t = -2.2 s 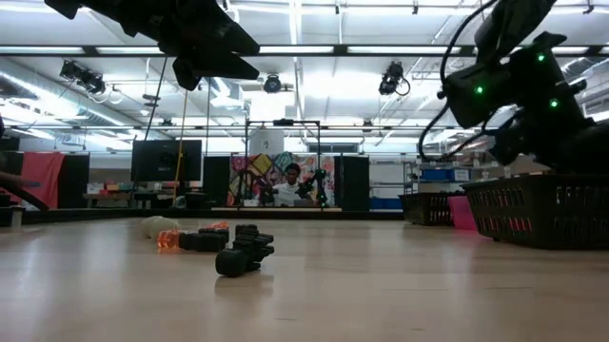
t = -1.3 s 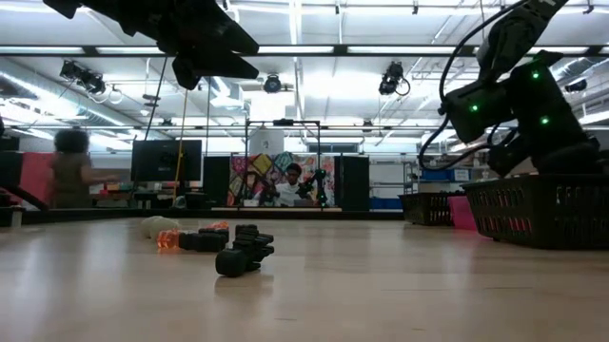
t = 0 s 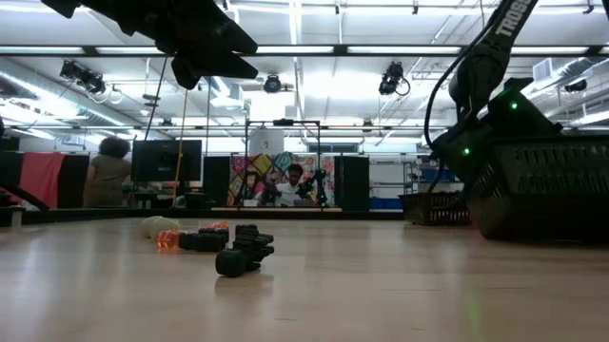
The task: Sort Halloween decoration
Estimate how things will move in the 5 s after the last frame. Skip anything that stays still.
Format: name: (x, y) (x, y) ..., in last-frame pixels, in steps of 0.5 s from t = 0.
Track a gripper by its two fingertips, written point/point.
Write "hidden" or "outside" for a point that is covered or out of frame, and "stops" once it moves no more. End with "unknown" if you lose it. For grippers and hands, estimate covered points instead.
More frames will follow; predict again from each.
black slotted basket: (544, 188) (544, 186) (546, 208) stops
translucent orange decoration: hidden hidden hidden hidden hidden hidden (550, 172) (521, 154) (513, 150) (509, 152) (503, 154)
robot's right gripper: outside outside outside outside outside (596, 207)/(592, 205) (575, 175)/(572, 174) (526, 150)/(525, 149) (522, 149)/(520, 148) (518, 150)/(517, 150) (511, 153)/(509, 152)

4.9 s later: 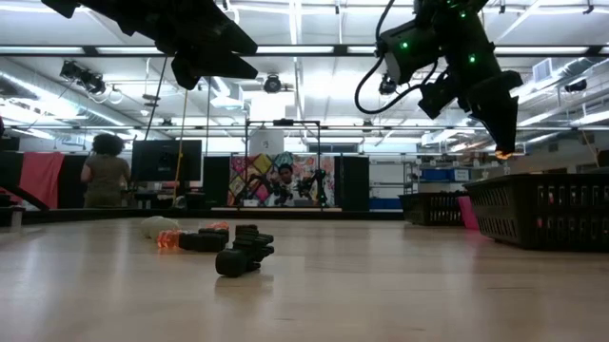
black toy skeleton: (245, 256) (245, 256) (245, 256) (245, 256) (245, 256) (245, 256) (238, 255) (237, 256) (237, 256) (241, 227) (251, 154)
robot's left gripper: (255, 70)/(256, 52) (255, 70)/(256, 52) (248, 81)/(248, 64) (228, 99)/(223, 80) (224, 105)/(219, 86) stops
robot's right gripper: (513, 152)/(511, 152) (506, 155)/(504, 154) (422, 151)/(419, 152) (354, 131)/(345, 136) (275, 150)/(253, 151) (246, 205)/(224, 200) (270, 272)/(249, 259) (261, 269)/(257, 266) (262, 269)/(258, 267) (265, 247)/(261, 245) (271, 155)/(267, 156)

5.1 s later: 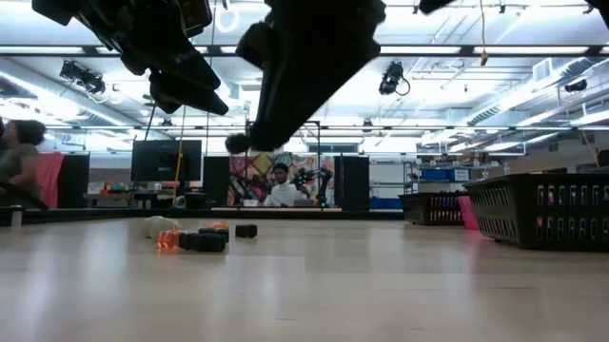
black toy skeleton: (253, 140) (285, 94) (333, 53) (349, 26) (360, 3) hidden hidden hidden (496, 1) (525, 48) (547, 113)
robot's right gripper: (274, 142)/(270, 143) (304, 99)/(300, 100) (351, 58)/(346, 60) (365, 28)/(360, 32) outside outside outside outside outside (540, 44)/(534, 48) (564, 111)/(557, 114)

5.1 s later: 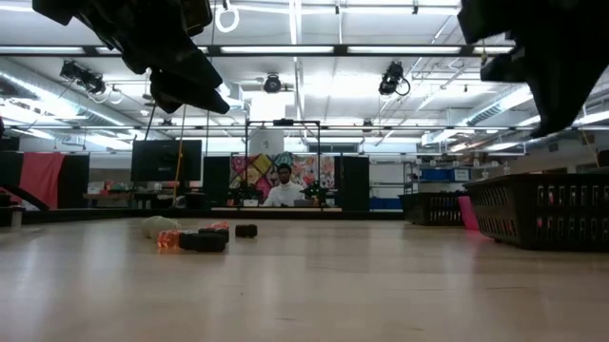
black toy skeleton: (551, 125) (560, 163) (568, 200) (572, 223) hidden hidden hidden hidden hidden hidden hidden
robot's left gripper: (224, 105)/(219, 86) (224, 105)/(220, 86) (225, 105)/(220, 86) (225, 105)/(220, 86) (225, 105)/(220, 86) (225, 104)/(220, 85) (226, 104)/(222, 86) (216, 118)/(211, 104) (169, 161)/(164, 154) stops
robot's right gripper: (565, 126)/(558, 128) (578, 180)/(571, 181) (590, 216)/(583, 216) (591, 219)/(579, 219) (595, 219)/(575, 219) (581, 177)/(563, 181) (500, 121)/(488, 128) (371, 128)/(361, 131) (236, 170)/(238, 166) (235, 231)/(242, 224) (252, 247)/(257, 243)

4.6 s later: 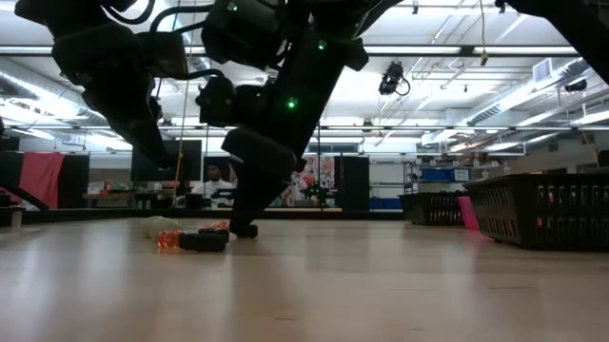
small black decoration: (246, 231) (248, 231) (251, 229) (262, 219) (272, 209) (279, 158) (294, 107) (315, 68) (374, 58) (433, 48) (486, 67)
robot's left gripper: (166, 163)/(162, 157) (169, 162)/(165, 155) (169, 162)/(165, 155) (169, 161)/(165, 155) (173, 159)/(169, 152) (176, 157)/(172, 149) (178, 156)/(175, 148) (178, 156)/(176, 148) (178, 156)/(176, 148) stops
robot's right gripper: (238, 233)/(244, 227) (252, 247)/(255, 244) (252, 245)/(253, 243) (260, 230)/(261, 229) (267, 219)/(267, 218) (271, 162)/(271, 162) (296, 109)/(296, 110) (311, 70)/(311, 72) (365, 57)/(364, 59) (435, 51)/(432, 54) (487, 66)/(482, 68)

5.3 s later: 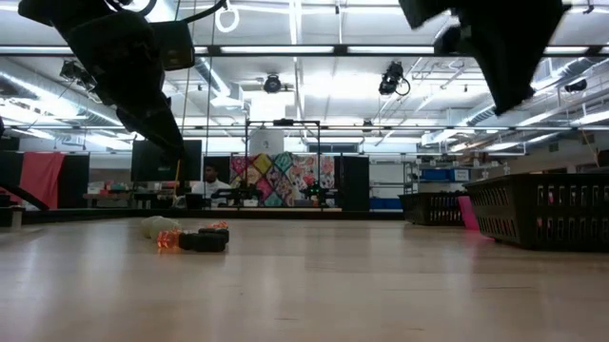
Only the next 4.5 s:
black slotted basket: (546, 212) (546, 212) (548, 212) (559, 212) stops
small black decoration: (514, 102) (526, 166) (539, 219) hidden hidden hidden hidden hidden hidden hidden
robot's right gripper: (514, 106)/(508, 107) (529, 171)/(524, 171) (548, 234)/(541, 232) (554, 241)/(537, 235) (482, 167)/(473, 165) (364, 120)/(363, 125) (244, 148)/(252, 149) (212, 200)/(223, 198) (202, 209)/(216, 205) (202, 217)/(215, 214)

